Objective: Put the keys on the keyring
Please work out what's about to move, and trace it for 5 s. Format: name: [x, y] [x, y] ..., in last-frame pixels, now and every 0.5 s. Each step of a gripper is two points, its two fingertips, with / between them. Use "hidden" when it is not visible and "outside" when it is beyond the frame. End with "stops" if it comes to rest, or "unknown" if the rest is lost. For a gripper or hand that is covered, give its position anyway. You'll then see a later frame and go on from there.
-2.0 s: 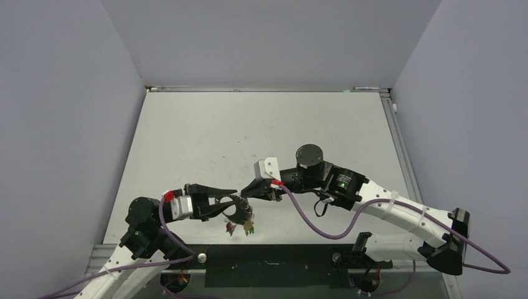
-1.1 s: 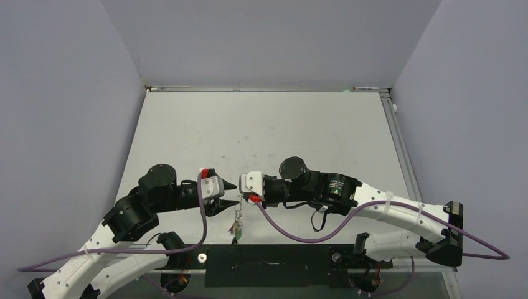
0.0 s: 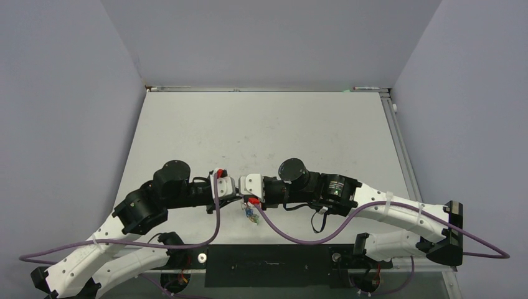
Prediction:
robot's left gripper: [241, 191]/[242, 197] [241, 188]/[242, 200] [242, 194]/[242, 197] [240, 189]/[241, 192] [241, 184]/[242, 186] [242, 187]/[242, 190] stops
robot's right gripper: [244, 198]/[244, 195] [244, 199]/[244, 196] [244, 199]/[244, 196] [254, 193]/[256, 172] [251, 194]/[252, 176] [246, 193]/[246, 183] [245, 189]/[245, 186] [246, 187]/[246, 184] [246, 194]/[246, 177] [244, 195]/[243, 184] [243, 195]/[242, 186]

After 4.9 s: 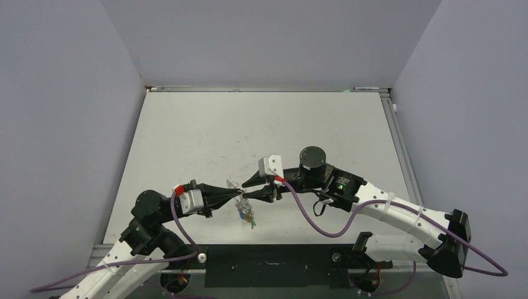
robot's left gripper: [240, 189]/[241, 192] [240, 189]/[241, 192] [232, 176]/[239, 195] [236, 183]/[240, 198] [241, 189]/[242, 200] [242, 191]/[243, 199] [243, 194]/[243, 196] [243, 191]/[243, 194] stops
robot's right gripper: [243, 195]/[242, 186] [242, 192]/[242, 189] [247, 184]/[247, 181] [246, 194]/[246, 191] [245, 196]/[244, 193] [244, 199]/[243, 196] [244, 198]/[244, 194] [259, 183]/[263, 163] [252, 192]/[252, 180] [249, 190]/[248, 181] [248, 188]/[248, 184]

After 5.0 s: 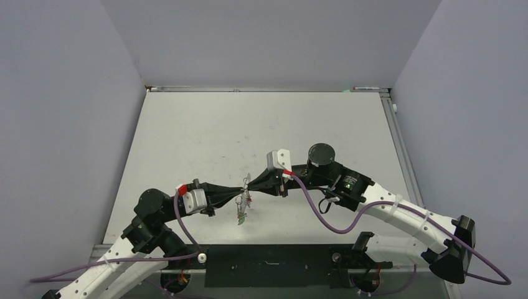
robot's left gripper: [243, 188]/[243, 190] [242, 188]/[243, 190] [242, 188]/[242, 190] [241, 188]/[242, 190] [240, 185]/[241, 187] [241, 187]/[241, 189] [241, 189]/[241, 192] [240, 189]/[241, 192] [240, 189]/[241, 192] [239, 189]/[240, 192] [237, 178]/[242, 197]
robot's right gripper: [248, 188]/[248, 185] [248, 188]/[248, 185] [248, 188]/[248, 185] [249, 193]/[248, 174] [252, 182]/[258, 161] [253, 194]/[254, 173] [250, 198]/[249, 181] [244, 200]/[243, 186] [243, 197]/[242, 189] [241, 195]/[241, 192] [246, 192]/[246, 189]

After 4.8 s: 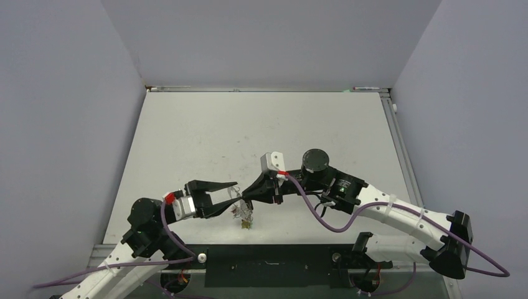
large metal keyring with tagged keys: [242, 206] [255, 197] [258, 203] [253, 203] [256, 205] [254, 203] [252, 200] [252, 195] [250, 193] [249, 198] [250, 211]
robot's left gripper: [237, 183]/[241, 196] [237, 174]/[242, 192] [246, 182]/[249, 196] [249, 184]/[250, 192] [252, 187]/[253, 192] [255, 189]/[255, 192] [252, 186]/[253, 188] [248, 179]/[249, 181] stops
robot's right gripper: [243, 196]/[242, 193] [252, 185]/[252, 181] [255, 191]/[255, 188] [254, 194]/[253, 190] [254, 194]/[254, 191] [256, 195]/[256, 190] [256, 189]/[259, 168] [258, 174]/[268, 156] [252, 177]/[263, 160] [249, 183]/[253, 168] [255, 184]/[257, 170]

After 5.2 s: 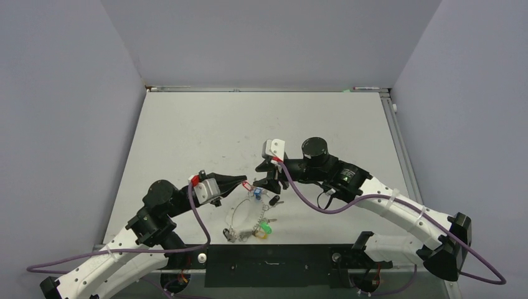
robot's left gripper: [246, 175]/[247, 178] [224, 154]/[228, 158] [204, 145]/[215, 150] [199, 144]/[211, 149] stops
robot's right gripper: [254, 183]/[255, 170] [249, 214]/[252, 202] [233, 236]/[238, 226] [220, 247]/[232, 241] [209, 240]/[220, 236] [221, 242]/[232, 239] [239, 243]/[251, 238] [236, 252]/[255, 249] [230, 246]/[246, 244] [241, 235]/[250, 235] [237, 242]/[244, 241]

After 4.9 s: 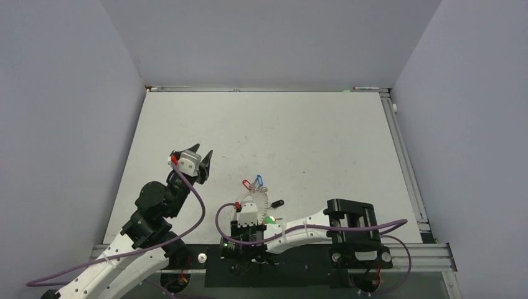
large metal keyring with tagged keys: [252, 209] [252, 209] [255, 210] [258, 226] [258, 216] [264, 219] [266, 232] [264, 222] [263, 228] [260, 226] [257, 224]
robot's left gripper: [199, 144]/[211, 149] [199, 144]/[211, 149] [207, 147]/[219, 155] [233, 168]/[239, 182] [248, 191]/[249, 205] [255, 200]/[253, 211] [259, 206]/[256, 217] [259, 206]/[256, 218] [260, 203]/[258, 215] [260, 201]/[258, 212] [257, 198]/[256, 206]
robot's right gripper: [237, 241]/[246, 240] [236, 241]/[239, 241] [250, 226]/[253, 224] [261, 204]/[264, 202] [269, 206]/[270, 202] [267, 215]/[268, 211] [266, 215]/[267, 212] [265, 211]/[266, 207] [264, 209]/[265, 206] [262, 208]/[263, 205] [256, 207]/[257, 203]

